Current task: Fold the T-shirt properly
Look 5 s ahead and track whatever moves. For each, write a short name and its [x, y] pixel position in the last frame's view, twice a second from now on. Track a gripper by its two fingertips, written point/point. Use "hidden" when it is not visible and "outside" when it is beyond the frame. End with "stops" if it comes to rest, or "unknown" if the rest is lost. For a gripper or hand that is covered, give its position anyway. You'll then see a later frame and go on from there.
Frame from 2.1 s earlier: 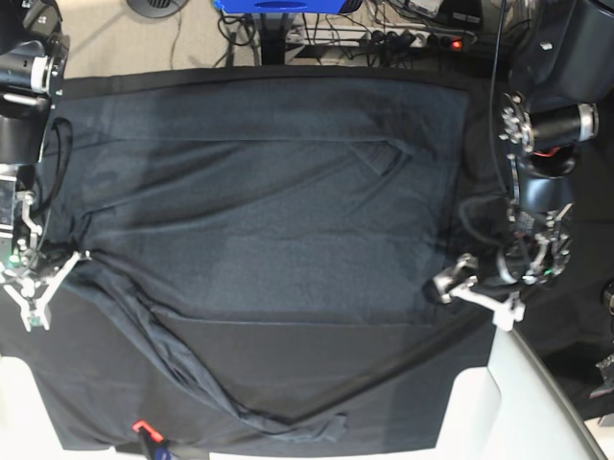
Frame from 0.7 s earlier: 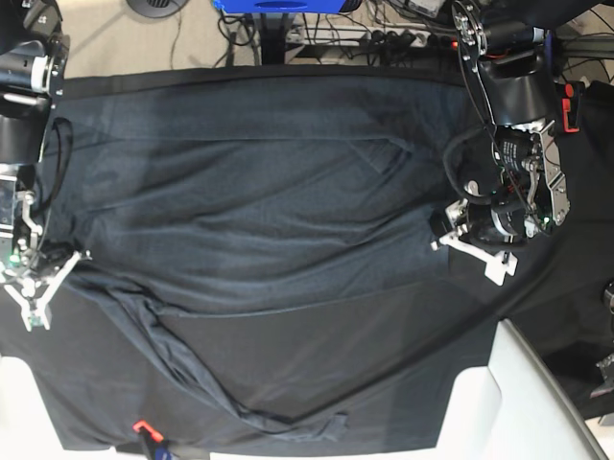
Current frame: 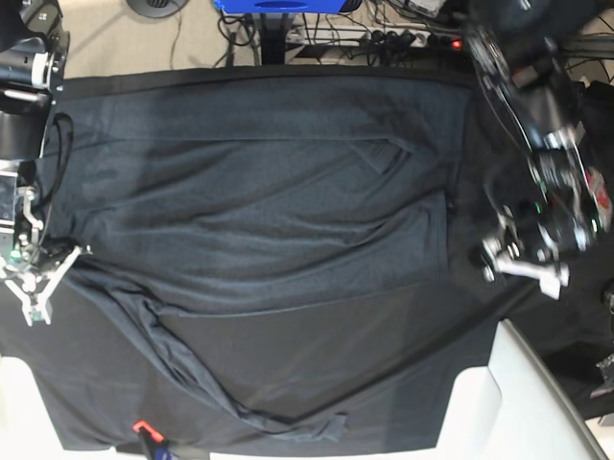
dark blue long-sleeved T-shirt: [238, 202] [238, 202] [238, 201] [238, 201] [239, 203] [240, 206] [241, 209] [241, 207] [239, 203] [237, 196] [234, 184]
robot's left gripper: [494, 243]/[476, 261] [481, 255]/[463, 273] [456, 273]/[436, 289] [452, 279]/[433, 295] [440, 286]/[439, 287] [444, 336]/[443, 337] [449, 340]/[448, 341] [447, 322]/[446, 323] [442, 314]/[441, 315] [438, 279]/[437, 280] [458, 253]/[456, 254]
robot's right gripper: [54, 275]/[54, 275] [52, 275]/[51, 275] [48, 274]/[47, 275] [49, 275]/[48, 275] [49, 275]/[48, 275] [51, 289]/[50, 289] [54, 296]/[53, 296] [44, 293]/[43, 293] [46, 264]/[46, 263] [43, 250]/[42, 250] [28, 242]/[27, 242]

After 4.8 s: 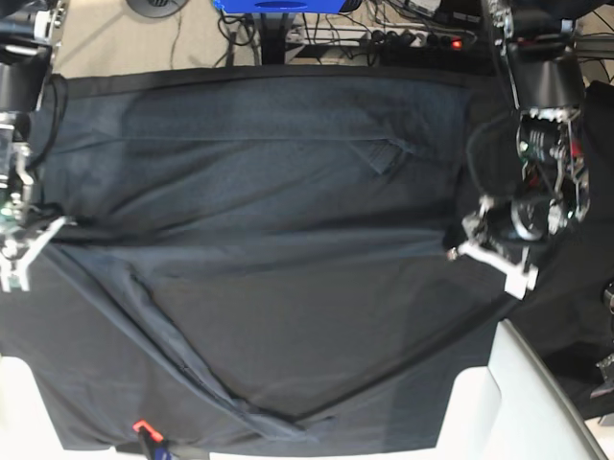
dark blue long-sleeved T-shirt: [236, 190] [230, 176] [230, 175] [229, 174] [229, 173] [229, 173] [229, 173] [229, 173] stops
robot's left gripper: [452, 256]/[451, 256] [462, 234]/[461, 235] [464, 220]/[463, 220] [458, 204]/[457, 205] [452, 203]/[451, 203] [453, 203]/[452, 203] [454, 202]/[452, 203] [454, 206]/[453, 207] [460, 207]/[458, 208] [458, 195]/[456, 195] [439, 182]/[438, 182]
robot's right gripper: [33, 247]/[33, 247] [28, 233]/[27, 233] [27, 221]/[26, 221] [20, 222]/[10, 222] [69, 252]/[40, 255] [84, 254]/[54, 255] [75, 252]/[72, 252] [55, 255]/[54, 255] [40, 236]/[40, 236] [31, 211]/[31, 212] [39, 208]/[27, 211]

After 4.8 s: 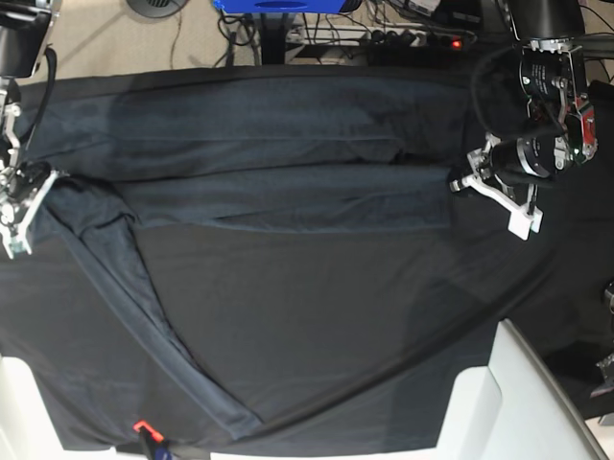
robot's left gripper: [457, 192]/[456, 193] [438, 185]/[437, 185] [439, 185]/[438, 185] [440, 175]/[438, 176] [440, 177]/[439, 177] [441, 180]/[440, 180] [441, 180]/[440, 181] [441, 180]/[439, 181] [439, 174]/[437, 175] [438, 170]/[437, 171] [446, 175]/[437, 178]
robot's right gripper: [32, 204]/[31, 204] [48, 218]/[33, 221] [53, 211]/[45, 212] [50, 209]/[49, 209] [30, 207]/[27, 207] [55, 210]/[37, 210] [50, 207]/[49, 207] [20, 203]/[19, 203] [23, 185]/[22, 185] [24, 180]/[23, 181] [29, 178]/[18, 179]

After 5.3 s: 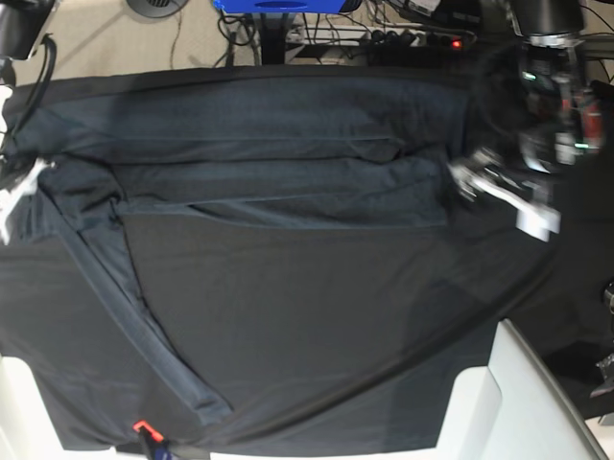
robot's left gripper: [484, 186]/[443, 204] [490, 198]/[490, 198] [517, 162]/[517, 162] [517, 165]/[517, 165] [513, 153]/[513, 153] stops
robot's right gripper: [31, 188]/[6, 189] [144, 212]/[144, 212] [195, 212]/[195, 212] [201, 211]/[201, 211] [182, 229]/[181, 230] [159, 253]/[157, 253] [135, 296]/[97, 302] [108, 271]/[72, 274] [95, 271]/[93, 271] [98, 258]/[96, 259] [125, 214]/[123, 215]

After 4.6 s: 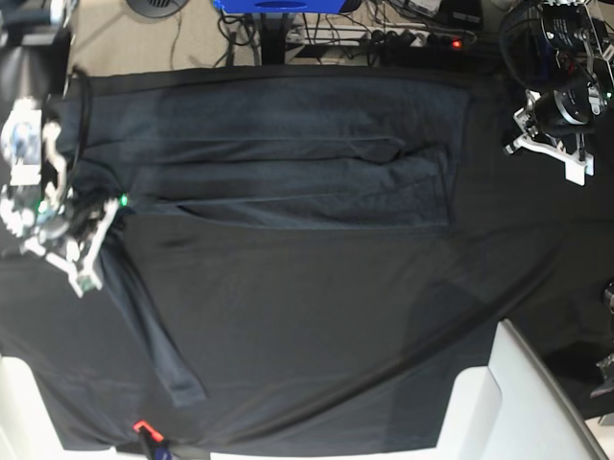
robot's left gripper: [512, 153]/[512, 153] [511, 152]/[511, 152] [511, 152]/[511, 152] [512, 153]/[511, 153] [512, 142]/[512, 142] [506, 143]/[506, 143] [524, 152]/[524, 152] [524, 152]/[523, 152] [524, 151]/[524, 151] [582, 109]/[582, 109] [589, 102]/[589, 102]
robot's right gripper: [102, 246]/[100, 247] [134, 213]/[131, 214] [157, 190]/[155, 191] [159, 228]/[124, 245] [168, 261]/[144, 269] [159, 256]/[156, 257] [218, 205]/[216, 207] [303, 151]/[301, 154] [306, 150]/[284, 185] [268, 225]/[244, 244] [264, 223]/[240, 240]

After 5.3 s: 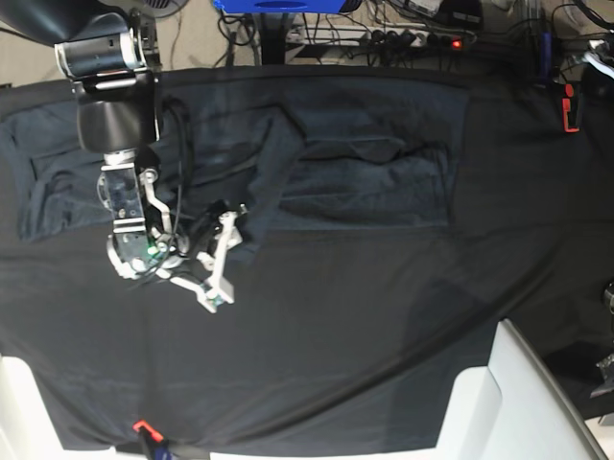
dark blue long-sleeved T-shirt: [232, 155] [232, 155] [233, 155] [233, 154] [233, 154] [233, 155] [233, 155] [231, 157] [229, 158] [258, 159] [273, 159]
robot's left gripper: [588, 92]/[588, 92] [582, 88]/[582, 88] [581, 90]/[581, 90] [563, 98]/[563, 98] [563, 98]/[563, 98] [520, 119]/[492, 112] [473, 137]/[432, 135] [438, 162]/[404, 162] [414, 152]/[406, 152] [469, 161]/[467, 161] [473, 157]/[469, 156]
robot's right gripper: [240, 240]/[215, 254] [235, 237]/[233, 238] [273, 221]/[272, 222] [385, 139]/[385, 141] [399, 139]/[398, 151] [330, 181]/[297, 225] [274, 117]/[239, 154] [271, 113]/[240, 146] [271, 109]/[240, 142] [270, 96]/[239, 128] [270, 99]/[238, 131]

